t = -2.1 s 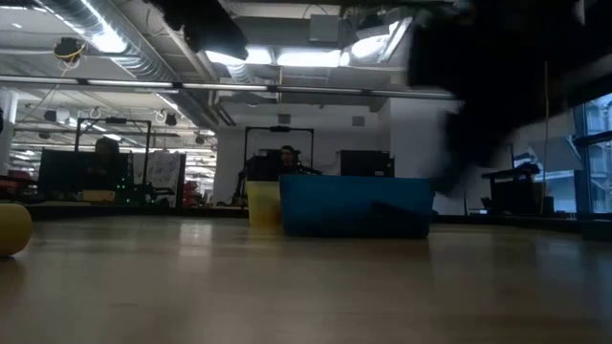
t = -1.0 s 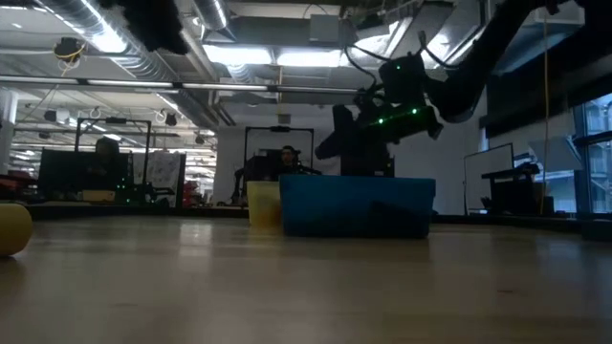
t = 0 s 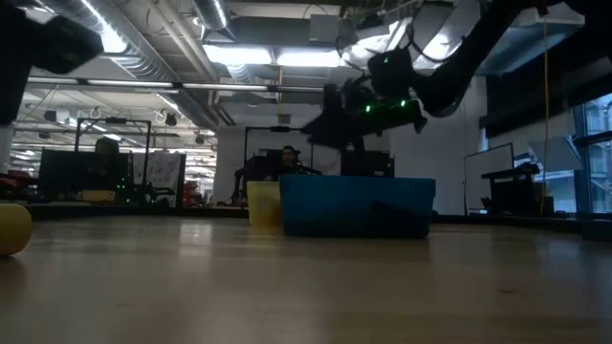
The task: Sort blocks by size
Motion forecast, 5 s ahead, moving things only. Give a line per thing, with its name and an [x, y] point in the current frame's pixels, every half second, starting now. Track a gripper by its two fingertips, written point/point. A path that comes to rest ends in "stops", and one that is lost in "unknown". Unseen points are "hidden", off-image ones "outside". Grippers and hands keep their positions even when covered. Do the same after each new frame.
robot's left gripper: [1, 113]/outside outside outside [112, 137]/[107, 137] [318, 82]/[318, 82] [312, 148]/[313, 150] [303, 156]/[313, 159] [302, 157]/[312, 160] [303, 158]/[312, 160] [299, 162]/[308, 165] [299, 162]/[309, 164]
robot's right gripper: [302, 133]/[309, 141] [331, 21]/[328, 39] outside outside outside outside outside outside outside outside outside

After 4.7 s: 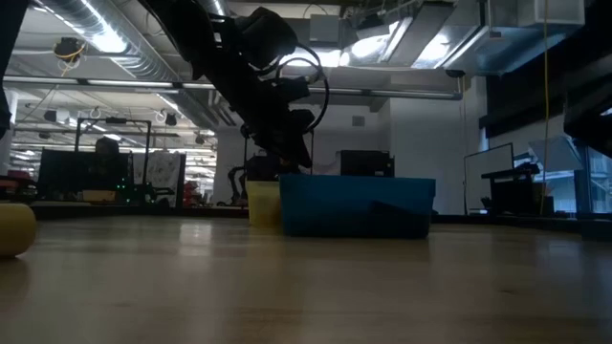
green arch block: hidden hidden hidden hidden [426, 224] [300, 176] [262, 133] hidden hidden hidden hidden
robot's left gripper: [299, 162]/[308, 164] [299, 161]/[309, 164] [300, 161]/[309, 164] [300, 161]/[308, 165] [296, 129]/[305, 130] [255, 91]/[262, 89] [206, 64]/[209, 51] [139, 49]/[137, 22] [43, 70]/[53, 40] outside/[6, 130] outside
robot's right gripper: outside outside outside outside [466, 236]/[440, 237] [301, 166]/[305, 171] [270, 141]/[279, 144] [295, 169]/[305, 169] [290, 165]/[307, 166] [295, 142]/[310, 143] [322, 114]/[334, 117]

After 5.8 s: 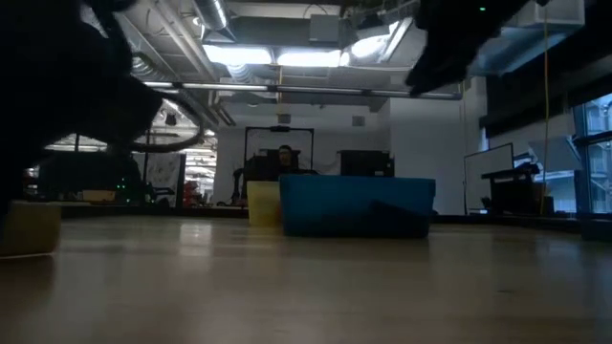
yellow cylinder block: [27, 229] [119, 204] [211, 179] [285, 159] hidden hidden hidden hidden hidden hidden hidden
blue rectangular block: [598, 230] [598, 230] [598, 230] [598, 230] [598, 230] [598, 230] [598, 230] [598, 230] [598, 230] [584, 223] [518, 187]
robot's left gripper: outside [200, 152]/[210, 139] [300, 110]/[308, 104] [293, 153]/[304, 147] [297, 145]/[308, 137] [306, 143]/[317, 134] [306, 144]/[318, 136] [304, 148]/[316, 140] [304, 149]/[315, 142] [305, 149]/[316, 141] [288, 123]/[297, 115]
robot's right gripper: [402, 83]/[407, 95] [492, 123]/[501, 134] [527, 129]/[537, 137] [569, 156]/[586, 157] [578, 170]/[604, 171] [554, 190]/[573, 192] [574, 208]/[590, 207] [586, 220]/[589, 215] [605, 220]/[604, 216] outside [574, 239]/[575, 239]

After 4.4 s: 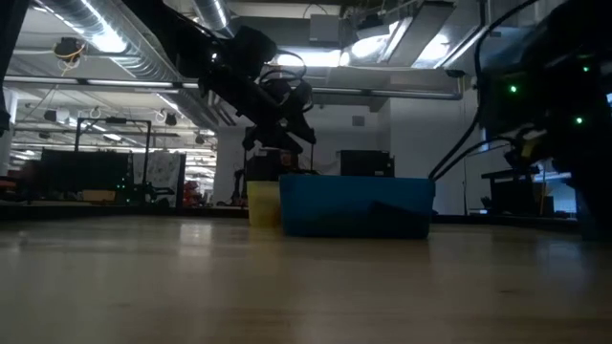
blue rectangular block: [598, 230] [531, 194] [465, 159] [374, 172] hidden hidden hidden hidden hidden hidden hidden
red block: hidden hidden hidden hidden hidden hidden hidden hidden [120, 139] [206, 134] [293, 136]
robot's left gripper: [304, 149]/[315, 142] [298, 130]/[307, 122] [221, 101]/[223, 89] [45, 81]/[52, 61] outside outside outside outside [16, 183]/[7, 184] [283, 114]/[283, 115] [296, 137]/[297, 138]
robot's right gripper: outside/[610, 227] [588, 241]/[589, 240] [459, 167]/[462, 170] [348, 119]/[351, 126] [340, 148]/[344, 154] [339, 148]/[343, 153] [339, 144]/[342, 151] [333, 87]/[334, 97] outside/[376, 4] outside outside

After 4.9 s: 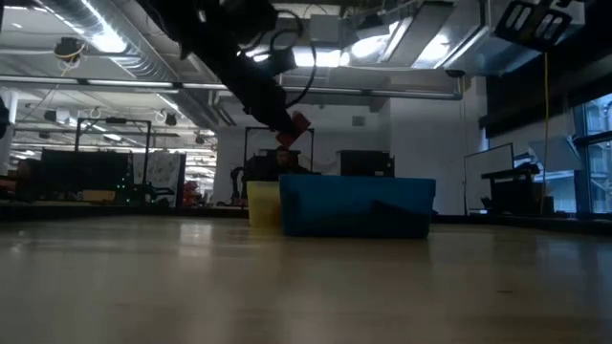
red block: [293, 129] [294, 166] hidden hidden hidden hidden hidden hidden hidden hidden hidden
red arch block: hidden hidden hidden hidden hidden hidden hidden hidden hidden [474, 178] [294, 110]
robot's left gripper: [297, 132]/[298, 133] [296, 162]/[298, 162] [293, 172]/[301, 171] [293, 172]/[301, 171] [293, 173]/[301, 171] [292, 173]/[300, 171] [292, 173]/[300, 171] [294, 160]/[302, 157] [288, 112]/[294, 106] [218, 68]/[214, 57] [165, 61]/[155, 43]
robot's right gripper: outside outside outside outside outside outside outside outside outside [489, 188]/[460, 192] [302, 116]/[302, 117]

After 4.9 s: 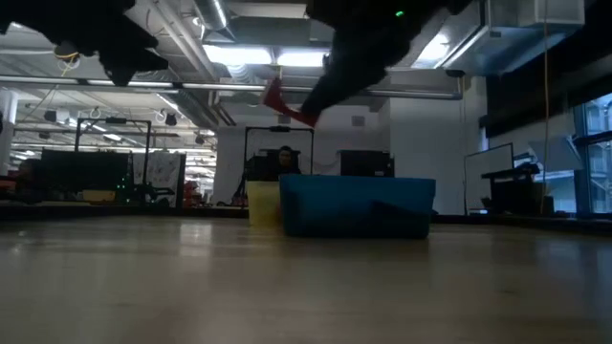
red arch block: [291, 104] [308, 135] [314, 144] [316, 147] hidden hidden hidden hidden hidden hidden hidden
robot's left gripper: [168, 66]/[159, 48] [164, 57]/[152, 40] [160, 80]/[148, 65] [160, 73]/[148, 59] [160, 87]/[147, 74] stops
robot's right gripper: [307, 113]/[305, 116] [316, 143]/[319, 142] [322, 148]/[326, 147] [324, 149]/[329, 148] [326, 150]/[334, 146] [446, 116]/[442, 126] outside outside outside outside outside

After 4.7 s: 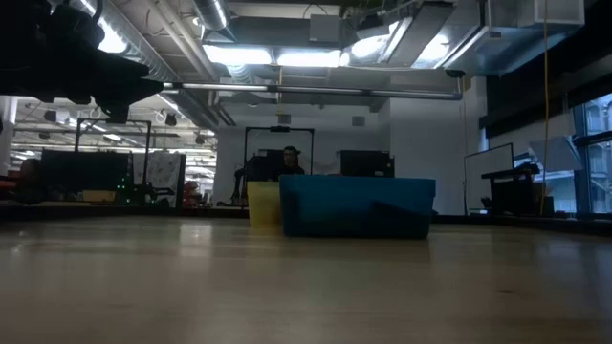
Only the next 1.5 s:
robot's right gripper: outside [557, 155]/[561, 161] [320, 121]/[324, 121] [323, 142]/[329, 145]

